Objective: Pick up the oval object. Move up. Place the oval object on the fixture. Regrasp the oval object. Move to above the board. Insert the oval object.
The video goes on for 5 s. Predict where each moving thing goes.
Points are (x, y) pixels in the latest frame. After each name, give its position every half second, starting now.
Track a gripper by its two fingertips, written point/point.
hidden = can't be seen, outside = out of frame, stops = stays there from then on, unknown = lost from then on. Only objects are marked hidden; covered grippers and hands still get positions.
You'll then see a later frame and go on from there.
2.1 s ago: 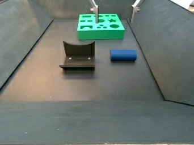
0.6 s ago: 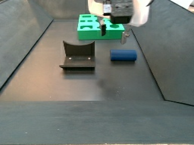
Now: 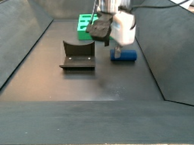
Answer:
blue oval peg: (123, 55) (123, 55) (123, 55) (123, 56) (124, 55) (125, 52) (125, 46) (126, 36) (129, 23) (131, 9) (120, 8)
gripper: (107, 47)/(116, 57) (109, 53)/(112, 64) (117, 52)/(118, 63) (119, 55)/(120, 61) (119, 55)/(119, 60) (120, 53)/(120, 58) (120, 46)/(121, 51) (121, 37)/(122, 41) (123, 24)/(124, 28) (124, 12)/(126, 16) (112, 12)/(118, 15)

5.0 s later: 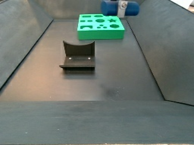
blue oval peg: (120, 8) (108, 8) (96, 10) (86, 13) (80, 14) (79, 22) (79, 36) (79, 49) (78, 51) stops
gripper: (112, 12)/(118, 15) (100, 12)/(109, 15) (90, 13)/(101, 16) (79, 18)/(91, 21) (74, 18)/(87, 19) (72, 22)/(84, 22) (74, 39)/(85, 39) (74, 54)/(84, 54) (70, 56)/(87, 56) (65, 47)/(88, 47) (62, 32)/(88, 31)

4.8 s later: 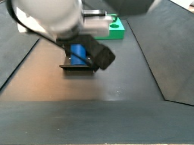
gripper: (64, 39)/(88, 38) (61, 18)/(87, 16) (64, 5)/(89, 3) (64, 7)/(89, 3) (63, 7)/(89, 4) (63, 6)/(90, 3) (63, 4)/(91, 2) (64, 7)/(91, 5) (67, 28)/(92, 25) (69, 42)/(91, 40) (73, 49)/(86, 48)

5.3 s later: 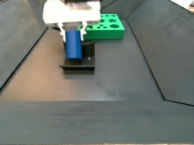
blue oval peg: (74, 45) (63, 26) hidden hidden hidden hidden hidden hidden hidden hidden (101, 0)
gripper: (70, 44)/(80, 43) (59, 23)/(70, 23) (47, 2)/(60, 1) outside outside outside outside outside outside outside outside

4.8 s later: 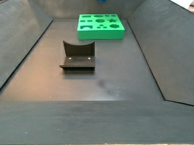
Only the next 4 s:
blue oval peg: (102, 0) (100, 1) (99, 1) (99, 3) (99, 4) (99, 6) (100, 7) (99, 8) (95, 13)
gripper: outside outside outside outside (94, 3)/(100, 3) (93, 4)/(99, 3) (98, 3)/(104, 3) (95, 4)/(101, 3) (91, 12)/(97, 11)

